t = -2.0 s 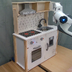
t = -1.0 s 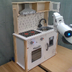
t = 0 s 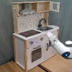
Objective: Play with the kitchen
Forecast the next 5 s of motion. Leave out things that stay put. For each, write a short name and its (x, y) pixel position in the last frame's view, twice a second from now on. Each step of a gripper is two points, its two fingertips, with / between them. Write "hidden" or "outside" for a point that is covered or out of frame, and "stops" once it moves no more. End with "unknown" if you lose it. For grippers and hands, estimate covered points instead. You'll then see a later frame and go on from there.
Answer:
gripper: (47, 33)/(49, 38) (45, 38)/(49, 42) (43, 41)/(47, 44) (42, 40)/(45, 43) (39, 40)/(43, 43) (38, 40)/(41, 44) (36, 41)/(39, 45) (34, 41)/(36, 45) (32, 41)/(34, 45) (31, 40)/(33, 45) (32, 43)/(32, 43)

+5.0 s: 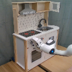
gripper: (32, 43)/(32, 43) (32, 42)/(32, 42) (32, 42)/(32, 42) (32, 42)/(32, 42) (32, 42)/(32, 42) (32, 42)/(32, 42) (32, 42)/(32, 42) (32, 42)/(32, 42) (29, 43)/(34, 41) (31, 43)/(36, 42) (32, 43)/(38, 42)

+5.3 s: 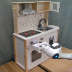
gripper: (34, 43)/(39, 42) (37, 42)/(42, 41) (39, 36)/(45, 37) (43, 29)/(48, 31) (49, 21)/(54, 25) (55, 16)/(59, 21) (60, 13)/(63, 19) (63, 10)/(64, 17) (69, 6)/(68, 14) (71, 6)/(71, 14) outside

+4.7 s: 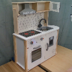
gripper: outside/(71, 14) outside outside outside outside outside outside (71, 4)/(71, 4) (70, 4)/(70, 4) (69, 3)/(69, 3) (68, 2)/(68, 2)

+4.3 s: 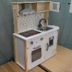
white toy microwave door: (55, 7) (55, 7) (55, 7) (55, 7) (54, 7) (54, 7) (51, 7) (49, 7) (47, 7) (46, 7) (44, 7)
gripper: (69, 3)/(69, 3) (68, 2)/(68, 2) (67, 2)/(67, 2) (63, 6)/(63, 6) (59, 7)/(59, 7) (55, 7)/(55, 7) (51, 7)/(51, 7) (48, 8)/(48, 8) (45, 7)/(45, 7) (43, 7)/(43, 7) (41, 8)/(41, 8)

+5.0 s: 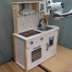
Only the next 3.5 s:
gripper: (41, 8)/(41, 8) (41, 6)/(41, 6) (43, 4)/(43, 4) (44, 3)/(44, 6) (45, 2)/(45, 9) (44, 3)/(45, 9) (45, 3)/(45, 9) (45, 2)/(45, 9)

